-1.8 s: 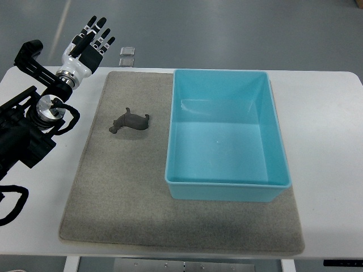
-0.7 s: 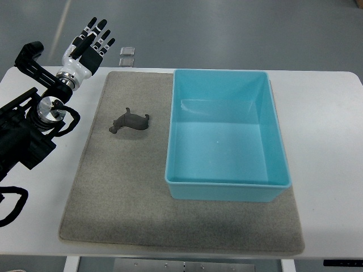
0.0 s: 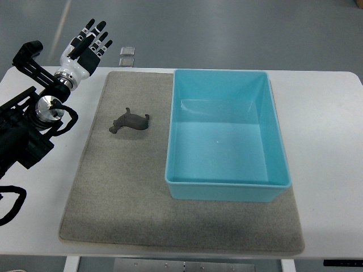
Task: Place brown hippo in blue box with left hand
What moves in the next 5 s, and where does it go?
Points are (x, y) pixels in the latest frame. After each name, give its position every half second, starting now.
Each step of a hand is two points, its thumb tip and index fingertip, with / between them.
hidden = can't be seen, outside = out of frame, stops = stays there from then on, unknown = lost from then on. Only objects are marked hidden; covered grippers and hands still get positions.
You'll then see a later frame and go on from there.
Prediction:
left robot hand: (104, 23)/(93, 20) (125, 40)/(112, 26) (133, 63)/(128, 40) (141, 85)/(145, 53) (148, 107)/(160, 67) (137, 121)/(156, 84) (128, 130)/(152, 96) (126, 130)/(151, 97) (128, 129)/(150, 101) (131, 125)/(147, 108) (133, 122)/(145, 110)

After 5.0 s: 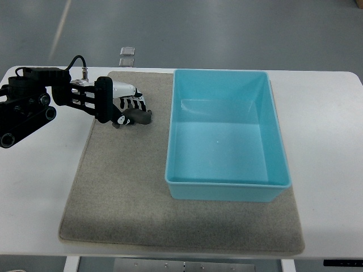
brown toy hippo: (134, 117) (137, 102) (163, 98) (188, 93) (208, 97) (219, 115) (223, 131) stops
left robot hand: (133, 122)/(145, 110) (137, 109)/(148, 96) (161, 105)/(175, 91) (185, 101)/(201, 86) (204, 106)/(221, 90) (213, 120)/(233, 100) (207, 120)/(239, 77) (193, 97)/(215, 49) (175, 71)/(181, 22) (157, 44)/(145, 5) (129, 15)/(110, 0)

